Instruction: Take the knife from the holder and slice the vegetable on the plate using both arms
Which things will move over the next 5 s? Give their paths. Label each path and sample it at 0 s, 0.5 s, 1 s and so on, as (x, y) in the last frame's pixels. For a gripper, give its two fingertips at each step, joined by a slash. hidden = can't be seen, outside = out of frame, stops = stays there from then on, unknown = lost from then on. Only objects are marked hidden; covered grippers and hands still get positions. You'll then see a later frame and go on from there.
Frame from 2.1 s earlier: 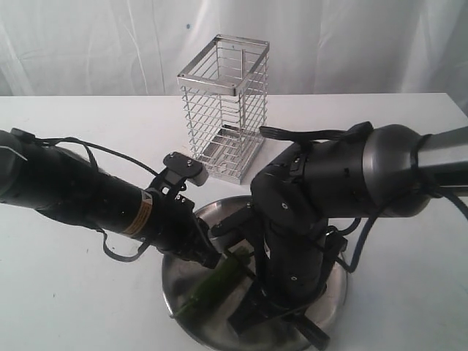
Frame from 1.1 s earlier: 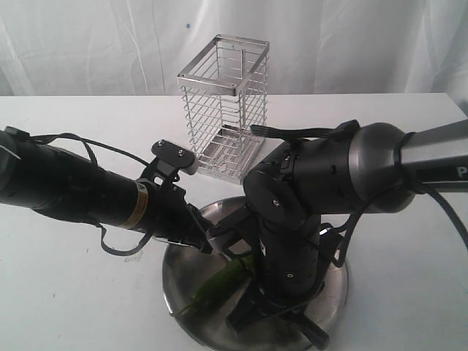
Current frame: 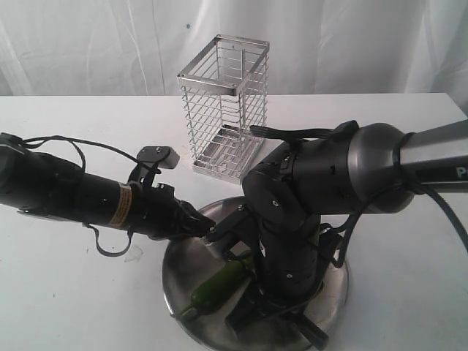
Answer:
black knife: (268, 287) (272, 287) (268, 297) (266, 301) (268, 301) (270, 298) (271, 289) (272, 266) (270, 286) (266, 298) (263, 300)
green cucumber: (218, 285) (225, 284) (216, 300) (213, 306) (213, 301) (211, 295) (208, 292) (212, 301) stops
robot's left gripper: (208, 227)/(216, 228) (220, 243)/(228, 244) (195, 223)/(205, 226) (189, 280)/(209, 294) (196, 295)/(220, 318) (193, 283)/(213, 292) (198, 285)/(224, 298) (204, 291)/(230, 306) (181, 250)/(206, 262) (173, 241)/(198, 251) (178, 233)/(203, 240)
robot's right gripper: (284, 325)/(294, 315) (288, 329)/(298, 319) outside/(295, 344) outside/(296, 343) outside/(297, 343) outside (289, 338)/(299, 327) (293, 300)/(303, 290) (301, 327)/(312, 317) outside/(300, 344) outside/(298, 349)

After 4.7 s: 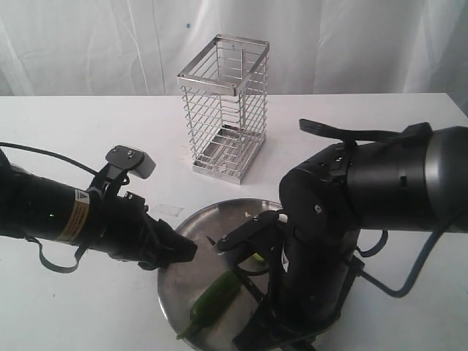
green cucumber: (214, 301) (212, 302) (212, 302) (212, 302) (212, 302) (212, 302) (212, 302) (210, 301) (207, 300) (205, 298) (203, 296)
robot's left gripper: (173, 240)/(198, 250) (177, 228)/(203, 233) (193, 234)/(220, 241) (192, 229)/(219, 237) (198, 246)/(226, 255) (197, 220)/(225, 232) (202, 251)/(229, 264) (188, 224)/(215, 235) (189, 230)/(216, 241) (182, 225)/(210, 236) (182, 239)/(209, 250)
robot's right gripper: outside/(297, 343) outside/(298, 349) outside/(297, 348) outside/(297, 348) outside/(298, 349) outside/(296, 347) outside/(297, 348) outside/(295, 348) outside/(291, 346) outside/(287, 343) (273, 350)/(284, 340)

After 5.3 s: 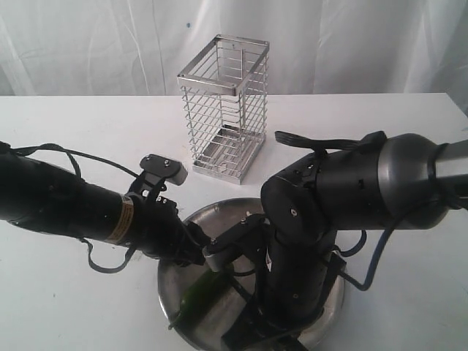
black knife: (256, 301) (259, 301) (256, 301) (250, 291) (248, 289) (247, 288) (250, 288) (247, 288) (246, 288) (246, 288) (254, 297)
round steel plate: (251, 276) (251, 276) (250, 276) (253, 276) (248, 277) (247, 277) (246, 277) (240, 277) stops
robot's left gripper: (194, 240)/(221, 249) (194, 249)/(221, 261) (178, 245)/(206, 257) (178, 263)/(206, 276) (169, 251)/(197, 263) (157, 231)/(185, 239) (180, 246)/(206, 252) (177, 241)/(203, 253) (145, 202)/(175, 216) (157, 267)/(184, 289) (178, 285)/(207, 304)
robot's right gripper: (273, 349)/(284, 340) outside/(287, 342) (271, 346)/(282, 337) (258, 336)/(269, 327) stops

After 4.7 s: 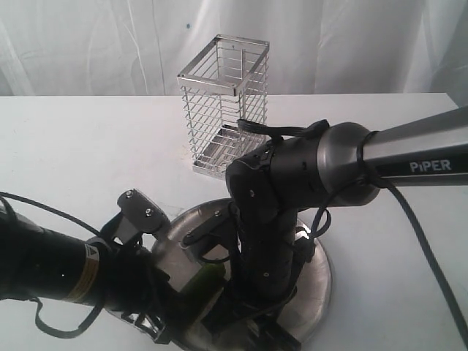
black knife: (246, 288) (259, 303) (256, 283) (255, 277) (255, 275) stops
green cucumber: (196, 296) (192, 293) (203, 303) (202, 301) (197, 296) (193, 290) stops
robot's left gripper: (165, 282)/(193, 306) (178, 281)/(199, 292) (192, 284)/(221, 299) (187, 259)/(219, 279) (172, 228)/(207, 245) (142, 167)/(183, 180) (152, 131)/(154, 132) (157, 136)/(159, 137) stops
robot's right gripper: (254, 335)/(264, 325) (280, 350)/(289, 340) (277, 330)/(287, 319) (273, 285)/(283, 277) (251, 295)/(272, 283) (236, 212)/(263, 200) (355, 158)/(355, 158) outside (457, 231)/(457, 231) (435, 285)/(435, 285) (431, 309)/(431, 309)

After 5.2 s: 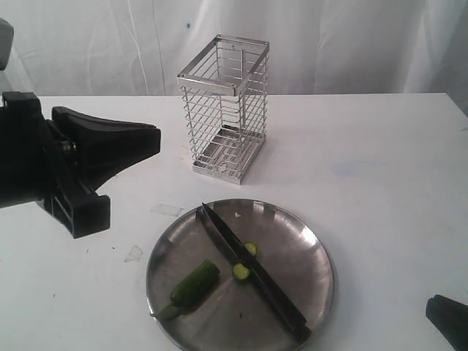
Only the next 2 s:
robot's left gripper: (154, 136)/(157, 137) (115, 119)/(118, 119) (46, 260)/(49, 263) (8, 305)/(10, 307) (2, 299)/(5, 301)

